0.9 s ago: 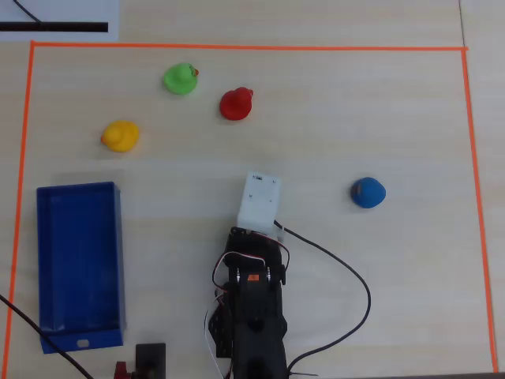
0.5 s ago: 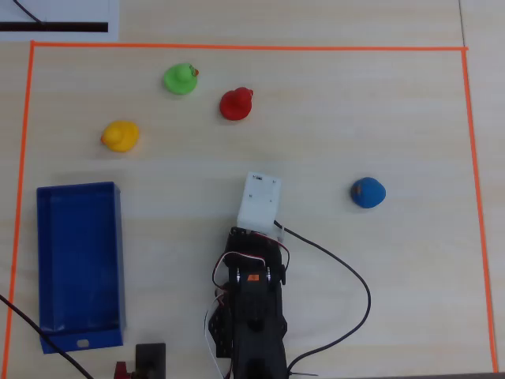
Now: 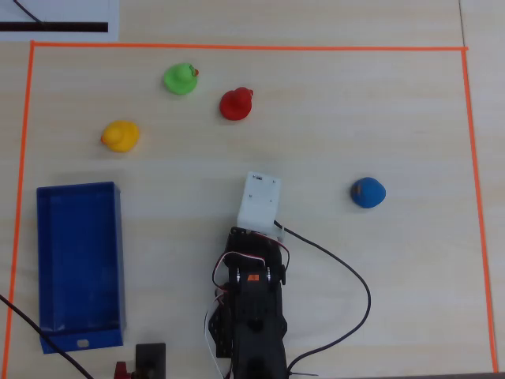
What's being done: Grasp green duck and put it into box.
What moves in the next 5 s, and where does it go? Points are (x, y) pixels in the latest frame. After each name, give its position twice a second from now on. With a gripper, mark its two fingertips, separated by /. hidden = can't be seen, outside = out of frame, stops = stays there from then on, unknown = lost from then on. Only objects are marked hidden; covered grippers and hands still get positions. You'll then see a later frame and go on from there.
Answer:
gripper: (250, 233)/(246, 232) (250, 233)/(246, 232) (250, 233)/(246, 232) (250, 233)/(246, 232) (250, 233)/(246, 232) (247, 234)/(246, 234) (255, 143)/(229, 136) (240, 88)/(205, 84) (215, 83)/(177, 89) (196, 70)/(161, 78) (201, 49)/(167, 55)

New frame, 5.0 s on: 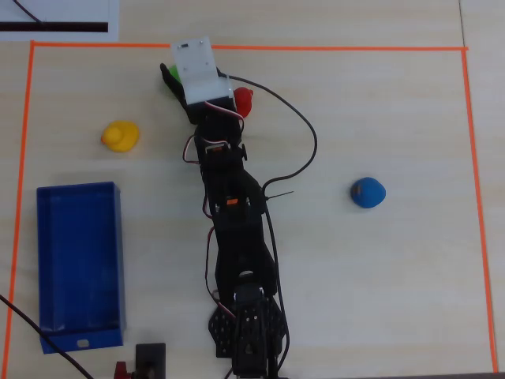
green duck: (184, 77) (188, 76) (192, 75) (195, 74) hidden hidden hidden hidden (79, 272) stops
gripper: (201, 49)/(167, 55) (205, 54)/(172, 60) (204, 61)/(189, 63) (196, 52)/(190, 50) (136, 203)/(130, 202) (82, 218)/(75, 217) (77, 241)/(71, 241) (100, 215)/(66, 212) (165, 122)/(165, 122) (224, 146)/(224, 146) (245, 190)/(245, 190)

